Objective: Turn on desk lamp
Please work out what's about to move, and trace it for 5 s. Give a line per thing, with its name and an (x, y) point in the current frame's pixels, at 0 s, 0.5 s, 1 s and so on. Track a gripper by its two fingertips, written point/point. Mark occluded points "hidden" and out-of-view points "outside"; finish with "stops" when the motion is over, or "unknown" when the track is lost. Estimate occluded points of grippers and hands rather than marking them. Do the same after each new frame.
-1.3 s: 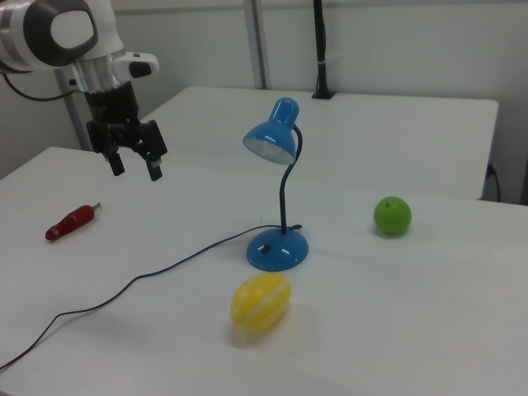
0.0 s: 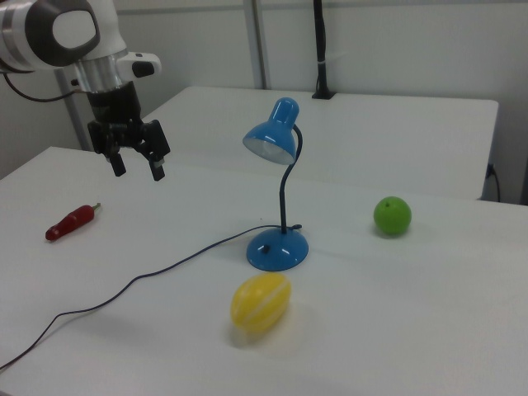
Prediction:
gripper: (165, 179)/(131, 176) (165, 181)/(133, 178) (154, 185)/(147, 185) (152, 186)/(152, 186) (180, 207)/(180, 207) (214, 230)/(214, 230) (244, 245)/(244, 245) (263, 249)/(263, 249) (271, 244)/(271, 244) (275, 245)/(275, 245) (278, 247)/(277, 247)

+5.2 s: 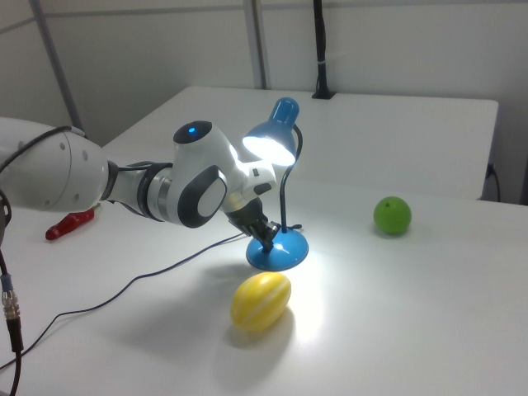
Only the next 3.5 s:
gripper: (278, 247)/(278, 247) (278, 247)/(278, 247) (279, 244)/(279, 244) (263, 240)/(263, 240) (216, 230)/(216, 230) (175, 202)/(174, 202) (154, 186)/(153, 186) (163, 183)/(146, 182)

